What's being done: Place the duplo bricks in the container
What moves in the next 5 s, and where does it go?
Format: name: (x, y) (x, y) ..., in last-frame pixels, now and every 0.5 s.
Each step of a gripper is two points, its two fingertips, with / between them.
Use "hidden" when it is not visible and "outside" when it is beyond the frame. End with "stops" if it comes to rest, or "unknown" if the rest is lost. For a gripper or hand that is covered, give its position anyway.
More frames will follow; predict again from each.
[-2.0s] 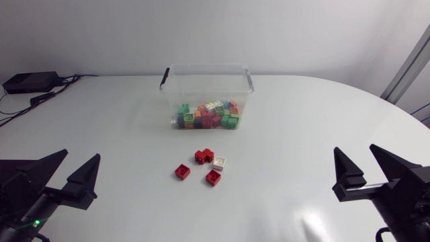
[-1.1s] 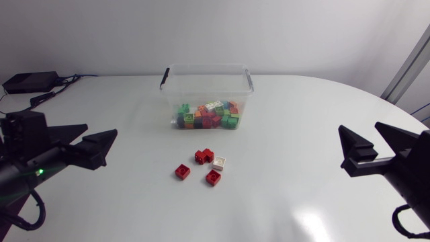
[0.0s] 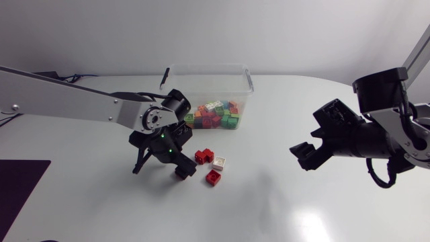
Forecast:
red square duplo brick: (182, 171) (182, 171) (181, 169) (181, 140) (180, 111) (180, 81) (186, 73) (191, 76) (192, 108) (195, 111) (195, 111)
robot's left gripper: (169, 164)/(187, 178) (175, 169)/(187, 179) (179, 171)/(185, 176) (175, 139)/(182, 145) (168, 105)/(176, 111) (174, 85)/(182, 90) (181, 79)/(188, 83) (188, 64)/(195, 66) (165, 49)/(189, 55) (148, 59)/(175, 72) (165, 110)/(183, 129)
robot's right gripper: (288, 155)/(310, 139) (280, 158)/(301, 141) (264, 164)/(282, 145) (234, 175)/(245, 152) (225, 173)/(232, 153) (216, 176)/(222, 159) (219, 171)/(222, 163) (229, 150)/(233, 142) (229, 116)/(234, 109) (219, 74)/(225, 69) (213, 76)/(228, 67)

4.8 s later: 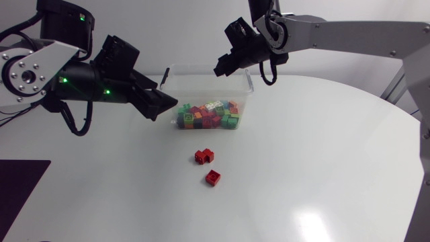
red stepped duplo piece: (204, 157) (204, 157) (204, 157) (204, 158) (204, 159) (199, 150) (192, 140) (192, 67) (203, 106) stops
robot's left gripper: (158, 89)/(178, 107) (179, 131)/(195, 155) (187, 141)/(202, 159) (193, 153)/(210, 168) (200, 159)/(214, 170) (200, 161)/(207, 167) (192, 138)/(199, 144) (191, 66)/(200, 69) (183, 62)/(204, 69) (136, 62)/(163, 73) (120, 100)/(147, 114)
robot's right gripper: (217, 71)/(223, 67) (216, 74)/(236, 62) (236, 101)/(258, 84) (243, 114)/(265, 95) (243, 118)/(265, 98) (244, 122)/(266, 102) (240, 128)/(262, 107) (233, 152)/(252, 128) (223, 177)/(239, 151) (209, 190)/(223, 165) (209, 189)/(219, 173)

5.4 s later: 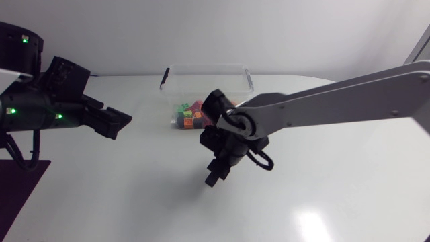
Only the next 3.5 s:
robot's left gripper: (105, 109)/(134, 123) (92, 130)/(122, 143) (80, 132)/(112, 145) (65, 130)/(101, 142) (55, 133)/(93, 144) (47, 133)/(87, 142) (48, 141)/(87, 147) (55, 149)/(91, 152)
robot's right gripper: (217, 178)/(222, 170) (221, 97)/(229, 90) (218, 65)/(226, 60) (213, 71)/(234, 60) (285, 52)/(320, 40) (346, 76)/(394, 65) (356, 113)/(403, 107) (340, 145)/(379, 143)

